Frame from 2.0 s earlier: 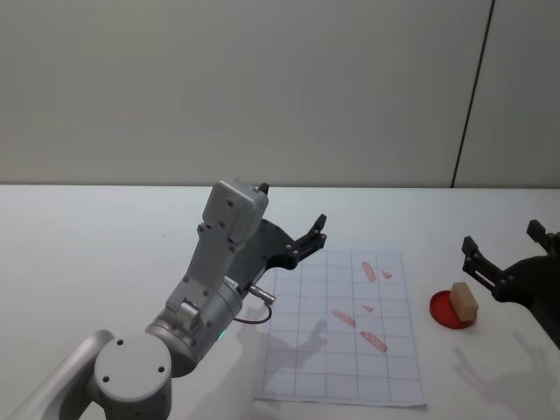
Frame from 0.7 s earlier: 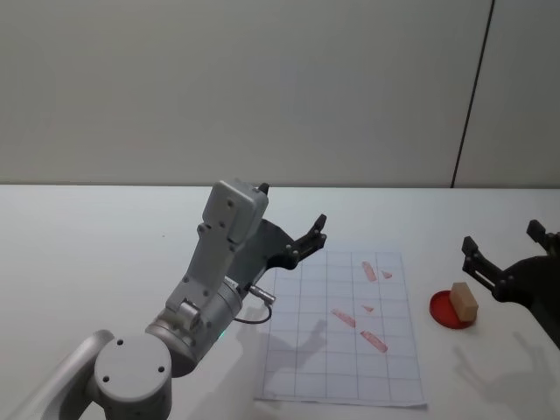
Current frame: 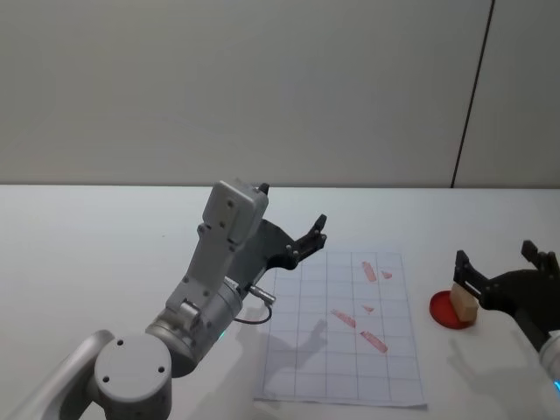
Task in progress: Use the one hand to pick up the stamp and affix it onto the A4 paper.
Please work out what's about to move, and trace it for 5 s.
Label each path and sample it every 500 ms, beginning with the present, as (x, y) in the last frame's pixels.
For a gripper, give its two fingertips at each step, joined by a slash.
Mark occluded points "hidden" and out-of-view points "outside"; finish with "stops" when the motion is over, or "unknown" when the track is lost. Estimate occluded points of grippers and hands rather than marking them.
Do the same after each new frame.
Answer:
robot's right gripper: (458, 257)/(520, 247) (463, 272)/(524, 268) (453, 279)/(512, 273) (446, 289)/(502, 283) (437, 296)/(492, 291) (433, 297)/(487, 293) (440, 295)/(475, 293) (452, 295)/(464, 295) (451, 296)/(464, 295) (452, 299)/(465, 298) (449, 291)/(461, 290)

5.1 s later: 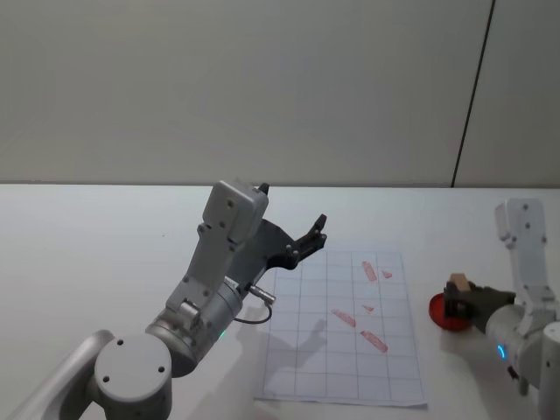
wooden stamp: (461, 292) (438, 265) (401, 251) (383, 240) (385, 230) (384, 229) (377, 241) (363, 262) (350, 274) (348, 280) (349, 285)
robot's right gripper: (447, 285)/(460, 285) (428, 256)/(440, 255) (381, 247)/(393, 245) (365, 235)/(376, 231) (371, 228)/(381, 222) (369, 224)/(379, 218) (363, 243)/(373, 238) (346, 262)/(356, 257) (335, 272)/(345, 268) (333, 278)/(344, 274) (335, 282)/(345, 278)

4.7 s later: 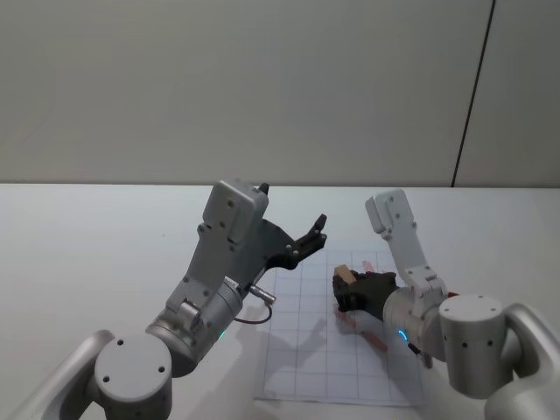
wooden stamp: (348, 283) (349, 287) (350, 289) (351, 290) (352, 290) (353, 275) (362, 258) (399, 233) (425, 245) (449, 264) (465, 284)
robot's right gripper: (334, 280)/(344, 276) (335, 284)/(346, 280) (336, 287)/(346, 283) (338, 288)/(348, 284) (338, 289)/(348, 285) (338, 285)/(348, 281) (344, 249)/(355, 246) (384, 222)/(396, 220) (415, 242)/(428, 240) (438, 259)/(450, 257) (453, 279)/(466, 279)

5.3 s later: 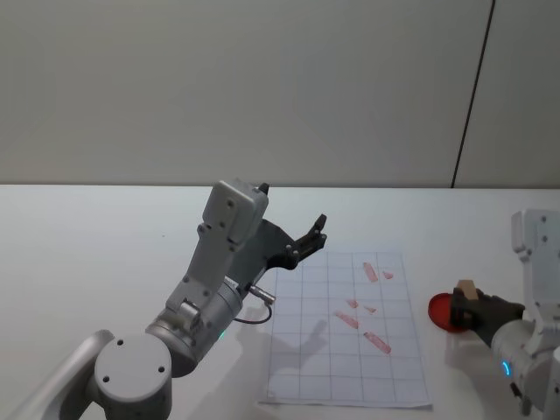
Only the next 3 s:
wooden stamp: (468, 298) (463, 298) (459, 297) stops
robot's right gripper: (455, 293)/(468, 293) (453, 290)/(466, 291) (448, 286)/(460, 286) (435, 285)/(465, 285) (424, 277)/(476, 277) (424, 253)/(478, 253) (424, 244)/(480, 244)

